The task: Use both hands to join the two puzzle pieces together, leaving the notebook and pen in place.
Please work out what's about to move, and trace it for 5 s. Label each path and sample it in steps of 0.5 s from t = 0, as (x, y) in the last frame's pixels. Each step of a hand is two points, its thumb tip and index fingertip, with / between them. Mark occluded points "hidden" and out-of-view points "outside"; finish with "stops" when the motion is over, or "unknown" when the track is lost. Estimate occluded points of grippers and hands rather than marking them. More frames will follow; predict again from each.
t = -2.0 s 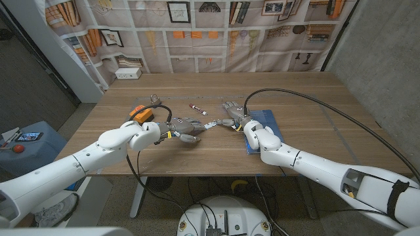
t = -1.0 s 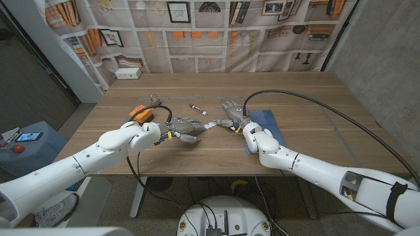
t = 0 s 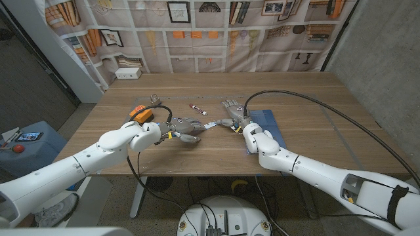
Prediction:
right robot hand: (216, 122)/(222, 102) (212, 119)/(221, 98) (210, 114)/(220, 96) (208, 113)/(218, 96) (208, 116)/(219, 98) (209, 119)/(220, 100) (212, 122)/(222, 103) stops

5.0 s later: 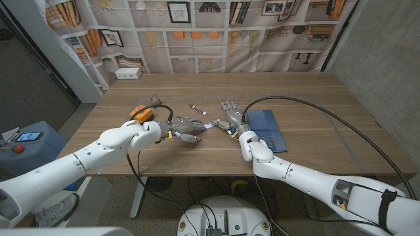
left robot hand: (201, 139)/(206, 129) (201, 138)/(206, 128) (201, 136)/(206, 126) (200, 132)/(206, 122) (200, 129)/(206, 118) (200, 124)/(207, 115) (198, 119)/(204, 110) (195, 113)/(198, 102) (191, 106)/(192, 95) (188, 99)/(186, 90) (185, 95)/(183, 86)
right robot hand: (213, 123)/(221, 102) (213, 123)/(221, 103) (213, 124)/(221, 104) (213, 124)/(221, 104) (212, 123)/(221, 103) (210, 120)/(220, 100) (210, 116)/(221, 97) (212, 111)/(223, 93) (215, 105)/(227, 90) (221, 101)/(232, 88) (227, 96)/(238, 86)

